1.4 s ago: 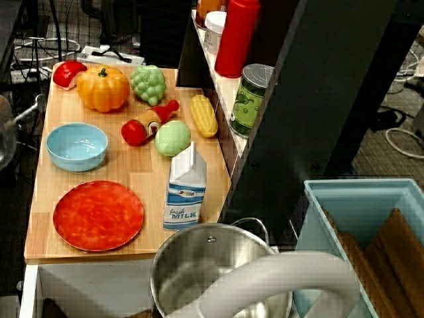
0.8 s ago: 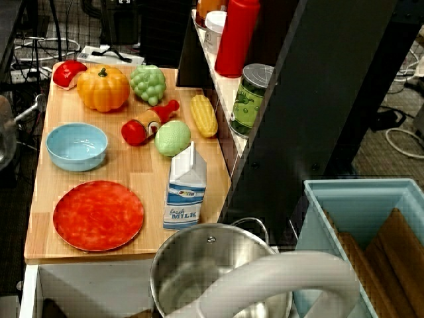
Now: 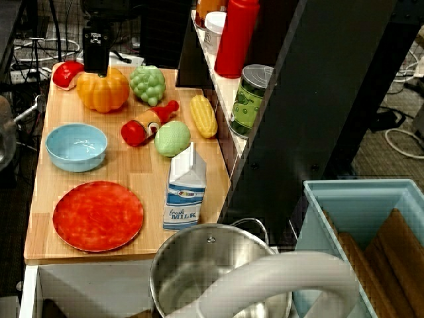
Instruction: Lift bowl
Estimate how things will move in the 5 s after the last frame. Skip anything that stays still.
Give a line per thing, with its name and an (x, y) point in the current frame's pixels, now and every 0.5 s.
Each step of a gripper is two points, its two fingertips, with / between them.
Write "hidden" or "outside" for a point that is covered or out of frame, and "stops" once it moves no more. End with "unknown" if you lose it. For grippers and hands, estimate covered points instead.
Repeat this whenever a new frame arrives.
light blue bowl: (77, 147) (77, 147) (77, 147) (77, 147) (77, 147) (77, 147) (77, 147) (76, 147) (78, 128) (81, 104) (88, 75)
black robot gripper: (96, 74)/(100, 61) (83, 105)/(89, 91) (78, 124)/(85, 108) (82, 124)/(89, 108) (87, 123)/(94, 108) (91, 124)/(97, 108) (80, 136)/(89, 119) (73, 141)/(80, 128) (76, 122)/(83, 112) (82, 98)/(88, 90) (86, 84)/(91, 77)

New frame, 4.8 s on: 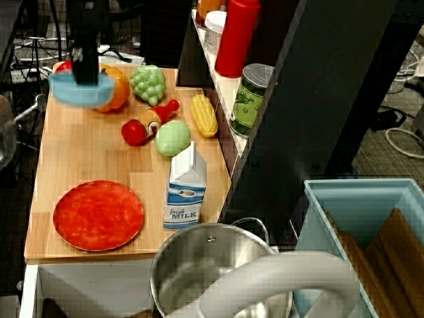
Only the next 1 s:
light blue bowl: (82, 89) (98, 52) (113, 15)

